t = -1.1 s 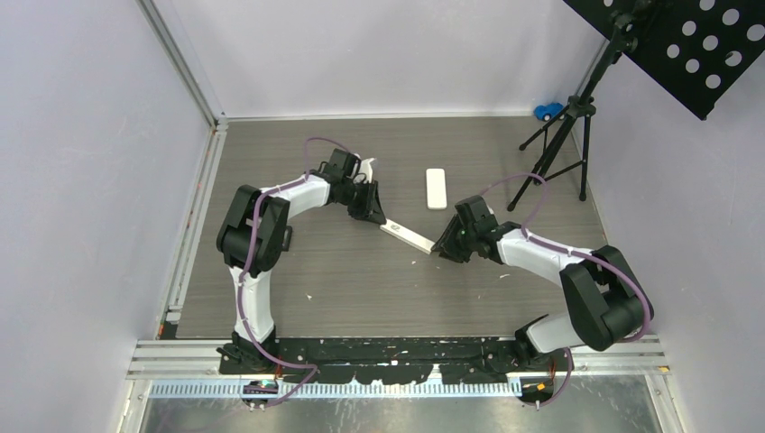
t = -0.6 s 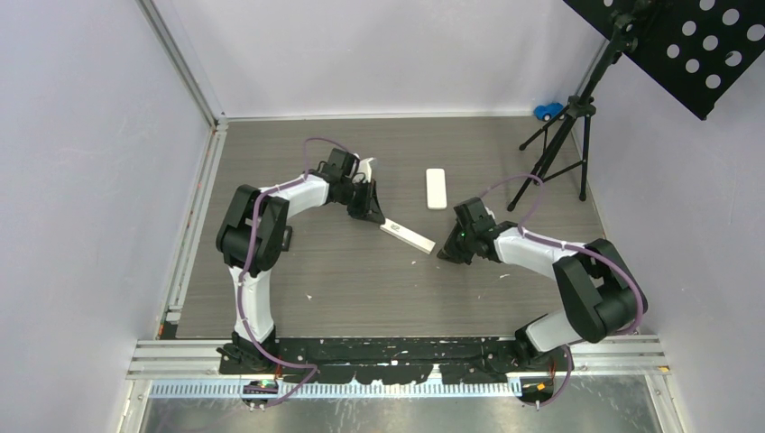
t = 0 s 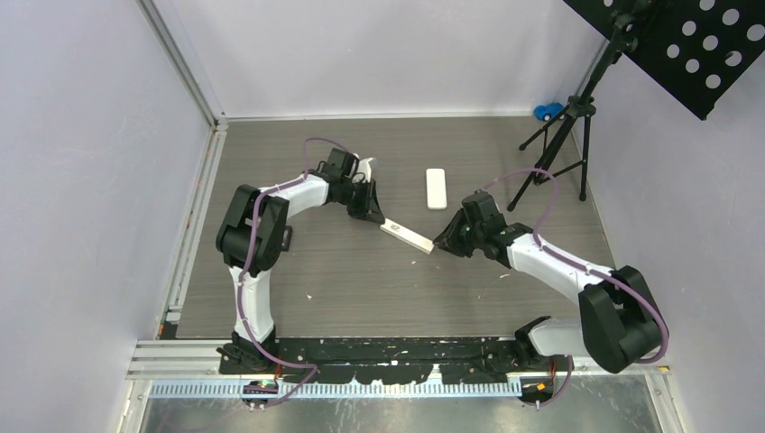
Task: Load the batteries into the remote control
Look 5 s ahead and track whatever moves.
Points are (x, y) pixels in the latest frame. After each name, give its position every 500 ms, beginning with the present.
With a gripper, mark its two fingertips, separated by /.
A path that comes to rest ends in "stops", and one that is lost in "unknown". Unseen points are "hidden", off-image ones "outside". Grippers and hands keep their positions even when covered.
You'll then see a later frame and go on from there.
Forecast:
slim white remote control: (408, 236) (408, 236) (407, 236) (406, 236) (405, 234) (402, 231) (404, 232) (404, 232) (406, 230) (406, 220) (406, 210)
robot's left gripper: (383, 222)/(384, 222) (383, 222)/(384, 222) (383, 222)/(384, 222) (383, 222)/(384, 222) (382, 221)/(383, 221) (377, 218)/(380, 217) (351, 202)/(378, 199) (321, 205)/(354, 199) (308, 205)/(343, 199) (302, 211)/(338, 207) (283, 202)/(321, 199)
robot's right gripper: (436, 242)/(441, 245) (435, 249)/(436, 250) (436, 248)/(437, 248) (435, 247)/(436, 248) (432, 245)/(432, 245) (428, 241)/(429, 241) (409, 216)/(433, 220) (395, 240)/(417, 228) (406, 235)/(417, 230) (403, 213)/(414, 211) (399, 196)/(428, 194)

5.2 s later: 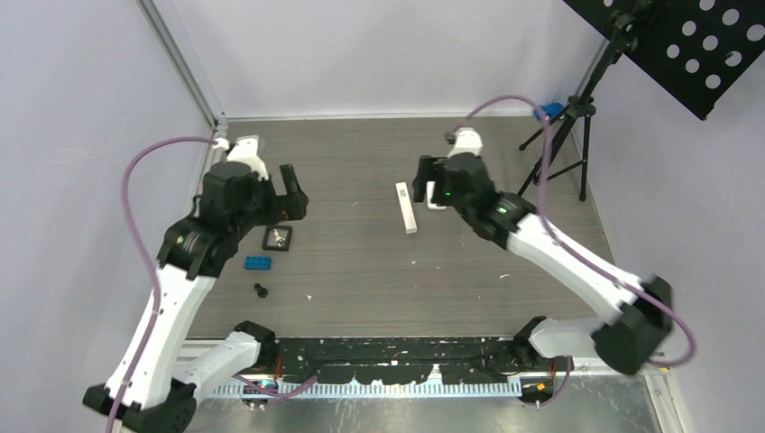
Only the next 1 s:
robot's left gripper: (266, 201)/(306, 196) (215, 215)/(261, 209) (191, 223)/(238, 216)
robot's right gripper: (416, 183)/(449, 182) (518, 193)/(556, 194) (541, 197)/(582, 199)

